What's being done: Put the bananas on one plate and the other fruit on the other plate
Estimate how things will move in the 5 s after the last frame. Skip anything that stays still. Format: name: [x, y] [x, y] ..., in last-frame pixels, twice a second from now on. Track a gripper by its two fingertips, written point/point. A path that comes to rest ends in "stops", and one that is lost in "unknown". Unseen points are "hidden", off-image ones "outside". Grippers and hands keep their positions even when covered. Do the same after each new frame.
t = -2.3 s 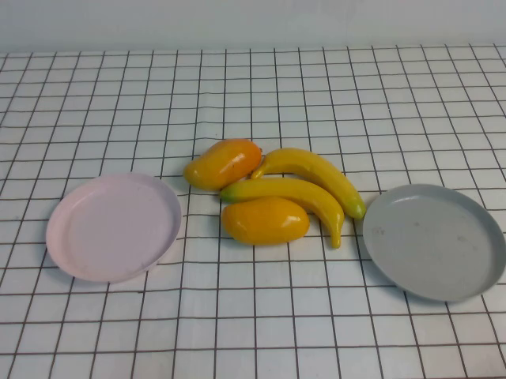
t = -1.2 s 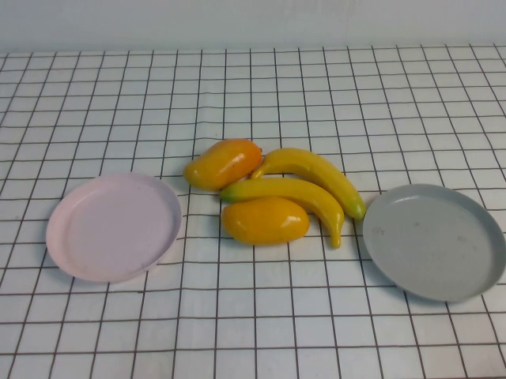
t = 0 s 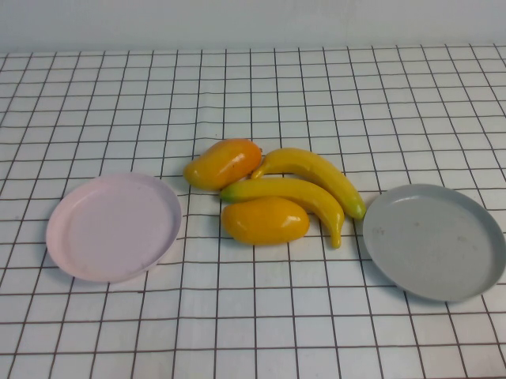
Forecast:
robot's left gripper: outside outside outside outside outside outside outside outside outside outside [104, 228]/[141, 247]

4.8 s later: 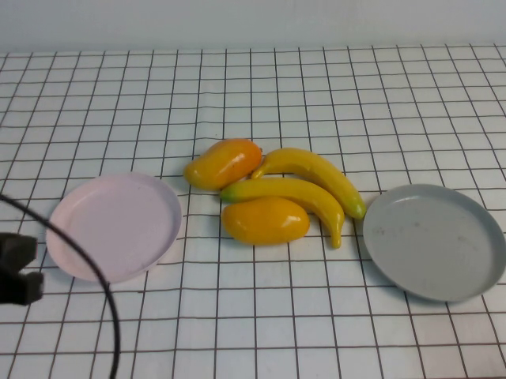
yellow-orange mango: [265, 220] [265, 223] [266, 227] [266, 230] [206, 227] [146, 224] [96, 222] [89, 220] [83, 219] stops
robot's left gripper: [29, 248]/[35, 250] [181, 196]/[217, 234] [252, 191]/[260, 240] [259, 210]/[269, 256] [254, 180]/[272, 215] [98, 192]/[136, 205] [84, 232]/[122, 238] [57, 211]/[98, 220] [94, 133]/[139, 153] [199, 142]/[223, 175] [211, 153]/[234, 182]

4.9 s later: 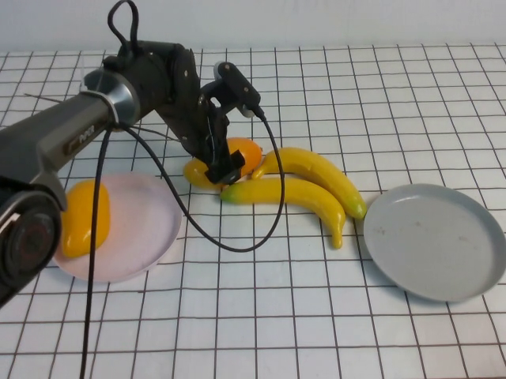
red-tinged mango: [223, 163] [216, 148] [180, 138] [166, 180] [151, 222] [148, 231] stops
robot's left gripper: [210, 147]/[233, 177] [213, 139]/[239, 159] [150, 124]/[185, 142] [127, 227]/[168, 235] [105, 193]/[155, 206] [62, 199]/[70, 200] [18, 298]/[19, 298] [6, 321]/[7, 321] [5, 361]/[6, 361] [7, 365]/[8, 365] [7, 365]/[8, 365]

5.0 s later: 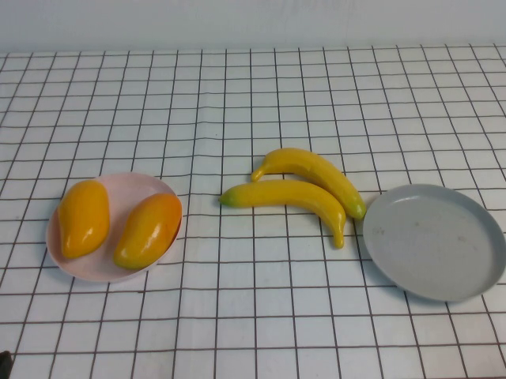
robot's right gripper: outside outside outside outside outside [499, 256]/[499, 256] [361, 204]/[361, 204] [309, 211]/[326, 186] [287, 186]/[300, 154] [301, 216]/[310, 186] [303, 203]/[310, 184]

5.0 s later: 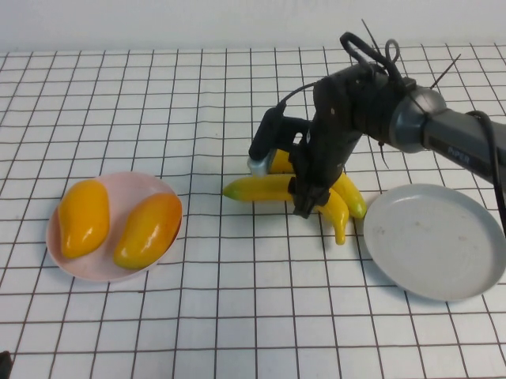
green-tipped banana: [296, 196] [396, 183] [439, 197] [444, 228] [445, 231] [445, 231] [448, 231] [455, 231] [458, 230] stops
yellow banana: [315, 174] [315, 174] [315, 174] [314, 173] [314, 173] [314, 173] [316, 170] [340, 125] [369, 148] [397, 191] [425, 234]
gray plate: [435, 242] [435, 242] [434, 241] [432, 239] [432, 239] [432, 239] [437, 239] [444, 239] stops
robot's right gripper: [303, 203]/[310, 184] [361, 133]/[380, 118] [457, 240]/[478, 229] [442, 239]/[468, 224] [424, 195]/[450, 183] [330, 170]/[349, 152] [320, 191]/[336, 174] [336, 141]/[353, 131] [428, 228]/[449, 216] [426, 252]/[449, 243] [422, 256]/[453, 245]

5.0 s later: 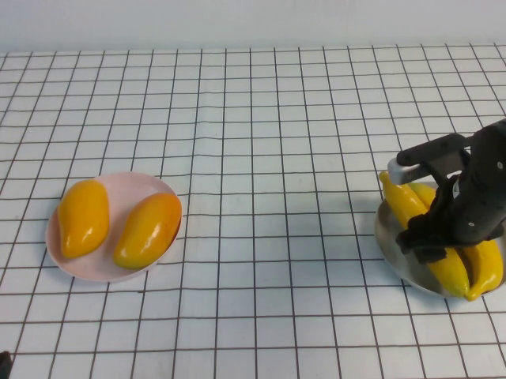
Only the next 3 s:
robot's right gripper: [422, 256]/[453, 245] [479, 196]/[480, 196] outside outside outside outside outside

